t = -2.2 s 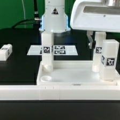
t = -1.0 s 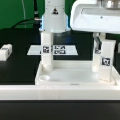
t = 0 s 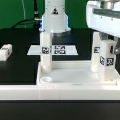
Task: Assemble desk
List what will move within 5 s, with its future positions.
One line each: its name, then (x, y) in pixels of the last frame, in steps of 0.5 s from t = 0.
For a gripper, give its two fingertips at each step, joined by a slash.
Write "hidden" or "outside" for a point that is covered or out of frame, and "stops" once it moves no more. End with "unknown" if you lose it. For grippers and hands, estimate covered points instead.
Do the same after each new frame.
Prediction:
gripper: (107, 49)/(114, 52) (102, 48)/(119, 54) (98, 49)/outside (97, 50)/outside (96, 51)/outside (103, 51)/(114, 51) (103, 50)/(115, 51) (104, 50)/(114, 52) (106, 50)/(114, 53) (100, 48)/outside (97, 49)/outside

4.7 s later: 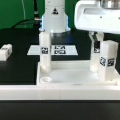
gripper: (99, 48)/outside (97, 50)/outside (96, 51)/outside (103, 51)/(114, 50) (103, 50)/(115, 51) (104, 49)/(114, 52) (105, 49)/(113, 52) (102, 47)/(118, 53) (96, 49)/outside (95, 50)/outside (96, 51)/outside

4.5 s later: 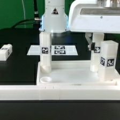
white desk top: (75, 73) (75, 73) (74, 72) (72, 71) (70, 71) (70, 72) stops
white desk leg: (108, 61) (107, 62) (106, 62) (102, 61) (98, 61) (101, 61) stops
gripper: (95, 50)/outside (96, 51)/outside (102, 50)/(113, 51) (99, 49)/(111, 51) (92, 49)/(104, 52) (84, 38)/(110, 41) (58, 24)/(83, 26) (48, 25)/(71, 26) (16, 23)/(37, 23) (7, 25)/(28, 25) outside/(11, 30)

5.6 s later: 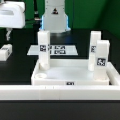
white desk leg: (5, 52) (5, 52) (5, 52) (5, 52) (5, 52) (5, 52) (3, 52) (2, 51) (1, 48) (1, 44) (2, 39)
gripper: outside/(5, 40) outside/(9, 42) outside/(12, 43) outside/(12, 46) outside/(8, 48) outside/(7, 52) outside/(3, 53) outside/(1, 52) outside/(1, 50) outside/(2, 37) outside/(1, 36)

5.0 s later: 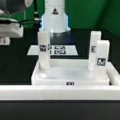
white desk leg: (2, 39) (1, 36) (1, 36) (2, 36) (5, 36) (9, 36) (13, 37) (19, 38) (24, 40) (29, 43) (34, 45)
gripper: outside/(1, 36) outside/(0, 27) outside outside/(5, 18) outside/(9, 17) outside/(12, 17) (9, 17)/(22, 18) (11, 18)/(24, 19) (19, 18)/(32, 19) (26, 21)/(38, 22) (28, 24)/(40, 24)

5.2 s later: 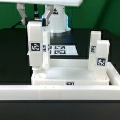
white desk leg: (35, 46) (37, 48) (38, 49) (39, 50) (40, 52) (41, 53) (40, 54) (40, 55) (40, 55) (40, 55) (40, 56)
gripper: (30, 25)/(42, 26) (30, 27)/(43, 27) (32, 29)/(44, 29) (33, 29)/(45, 30) (34, 31)/(46, 31) (36, 34)/(47, 34) (35, 34)/(46, 35) (35, 35)/(46, 35) (34, 35)/(46, 35) (34, 35)/(46, 35) (35, 36)/(46, 37)

